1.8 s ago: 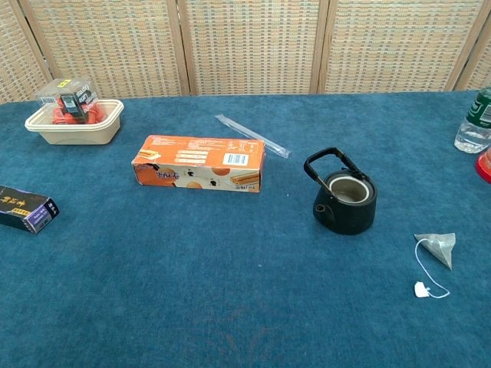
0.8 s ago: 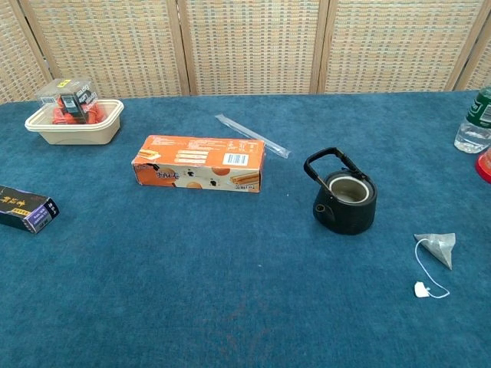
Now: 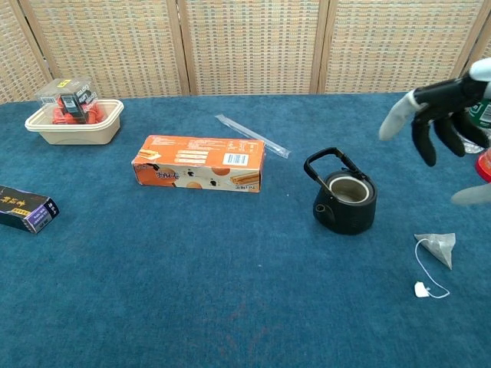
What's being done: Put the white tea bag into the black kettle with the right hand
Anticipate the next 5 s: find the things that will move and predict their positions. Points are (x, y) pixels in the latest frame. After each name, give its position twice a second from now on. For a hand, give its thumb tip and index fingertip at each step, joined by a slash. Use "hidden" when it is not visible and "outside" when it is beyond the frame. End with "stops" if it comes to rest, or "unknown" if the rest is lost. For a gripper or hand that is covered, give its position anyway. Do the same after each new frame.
right robot hand: (453, 199)/(383, 138) (410, 239)/(348, 198) (405, 261)/(366, 237) (401, 271)/(375, 260) (407, 278)/(385, 271) (417, 284)/(397, 278) (422, 291)/(405, 286) (424, 290)/(409, 286) (424, 288)/(414, 288) (424, 286)/(420, 291) (425, 275)/(421, 283)

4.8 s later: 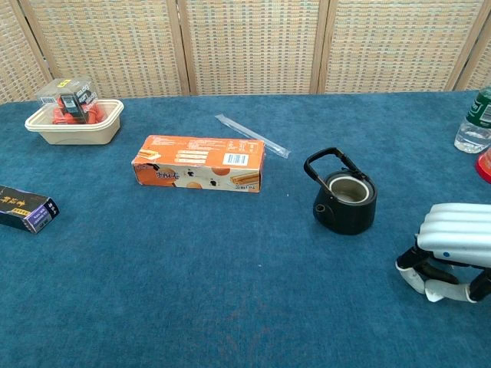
white tea bag: (439, 250) (439, 247) (421, 232) (377, 201) (390, 167) (395, 175) (386, 183) (379, 182) (354, 183) (355, 185) (357, 187)
right robot hand: (427, 285)/(423, 292) (423, 240)/(418, 248) (422, 160)/(415, 170) (426, 73)/(417, 87) (419, 38)/(411, 54) (400, 55)/(394, 70) (384, 69)/(380, 83) (369, 68)/(365, 81) (362, 80)/(357, 93) (372, 118)/(367, 128) (381, 158)/(377, 168)

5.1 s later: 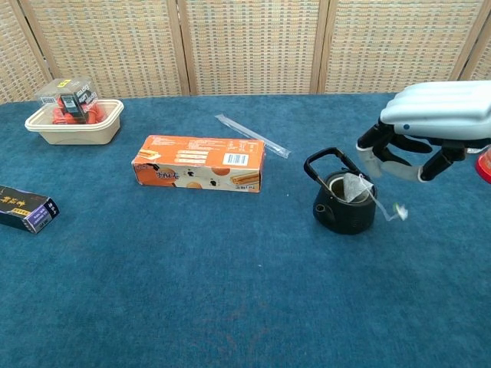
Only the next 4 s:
white tea bag: (357, 188) (356, 189) (356, 190) (355, 190) (353, 194) (352, 200) stops
right robot hand: (382, 166)/(378, 176) (394, 178)/(357, 178) (409, 180)/(357, 175) (405, 186)/(355, 184) (404, 197)/(357, 196) (402, 187)/(353, 185) (420, 142)/(372, 134) (489, 77)/(449, 51) outside

